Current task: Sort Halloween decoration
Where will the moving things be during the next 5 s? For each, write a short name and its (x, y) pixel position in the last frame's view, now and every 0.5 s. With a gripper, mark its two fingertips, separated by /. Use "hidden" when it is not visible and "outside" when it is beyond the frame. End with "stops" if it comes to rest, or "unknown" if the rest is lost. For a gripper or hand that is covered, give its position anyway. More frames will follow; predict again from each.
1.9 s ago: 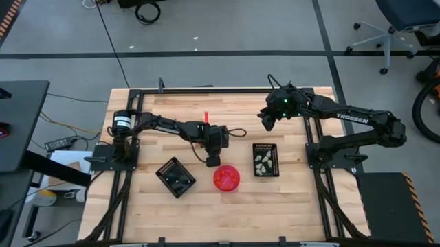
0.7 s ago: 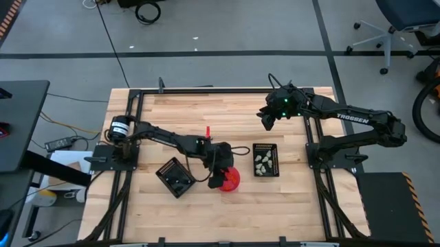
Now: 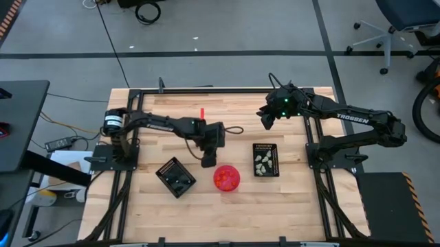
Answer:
robot's left gripper: (216, 151)/(216, 157) (214, 155)/(214, 161) (212, 157)/(213, 160) (209, 158)/(209, 158) (196, 163)/(196, 163) (177, 176)/(177, 176) (174, 179)/(174, 180) (182, 168)/(182, 174) (196, 135)/(197, 141) (197, 138)/(196, 143) (197, 142)/(198, 147)
robot's right gripper: (257, 113)/(259, 110) (257, 113)/(259, 109) (257, 113)/(259, 109) (257, 112)/(260, 109) (255, 110)/(258, 106) (253, 108)/(255, 104) (252, 109)/(255, 105) (252, 108)/(255, 104) (252, 108)/(254, 104) (247, 114)/(250, 111) (247, 114)/(249, 110)

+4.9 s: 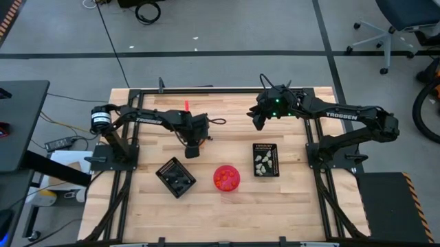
small orange pumpkin: hidden hidden hidden hidden hidden (219, 157) (221, 172) (223, 172) (225, 173) stops
robot's left gripper: (197, 142)/(197, 147) (197, 144)/(199, 149) (198, 144)/(200, 147) (207, 145)/(208, 147) (214, 151)/(215, 153) (218, 158)/(218, 159) (222, 169)/(222, 171) (222, 177)/(223, 179) (219, 168)/(219, 170) (198, 136)/(199, 139) (200, 135)/(199, 141)

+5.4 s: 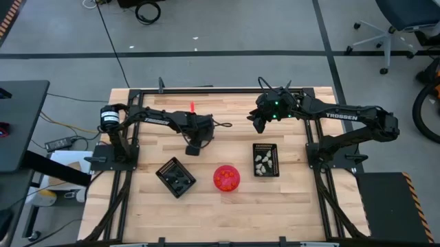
robot's left gripper: (202, 136)/(200, 143) (201, 139)/(201, 142) (199, 142)/(199, 142) (188, 163)/(188, 164) (182, 178)/(182, 179) (187, 173)/(188, 180) (199, 148)/(201, 153) (206, 132)/(210, 139) (206, 135)/(210, 142) (205, 140)/(206, 141) (207, 143)/(207, 143)

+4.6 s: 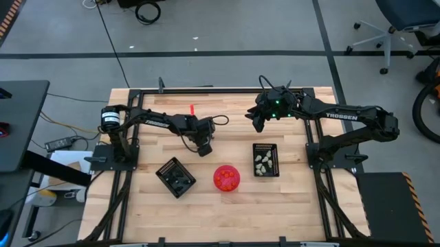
robot's left gripper: (205, 140)/(206, 141) (207, 145)/(207, 145) (208, 151)/(208, 152) (203, 151)/(204, 158) (198, 147)/(199, 154) (178, 155)/(179, 161) (177, 157)/(177, 163) (179, 157)/(179, 163) (179, 158)/(179, 161) (181, 159)/(181, 160) (184, 161)/(184, 161)

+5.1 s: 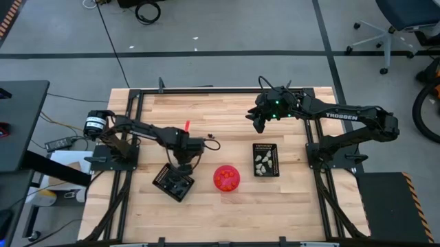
robot's left gripper: (187, 160)/(187, 161) (217, 161)/(217, 162) (230, 172)/(230, 172) (230, 172)/(231, 176) (218, 139)/(219, 144) (211, 132)/(211, 139) (212, 133)/(213, 139) (211, 137)/(211, 137) (208, 139)/(208, 139) (191, 173)/(191, 173) (177, 180)/(177, 182)

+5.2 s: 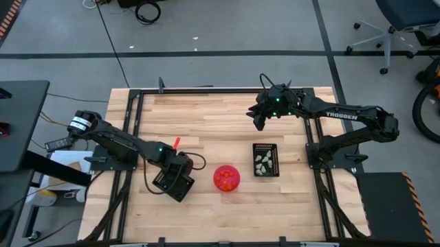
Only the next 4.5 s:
robot's left gripper: (178, 177)/(180, 182) (186, 160)/(189, 165) (174, 125)/(175, 126) (169, 116)/(169, 116) (165, 116)/(165, 116) (167, 120)/(167, 120) stops
robot's right gripper: (246, 114)/(248, 110) (251, 118)/(252, 114) (261, 117)/(262, 114) (270, 110)/(271, 108) (280, 110)/(281, 108) (279, 117)/(280, 116) stops

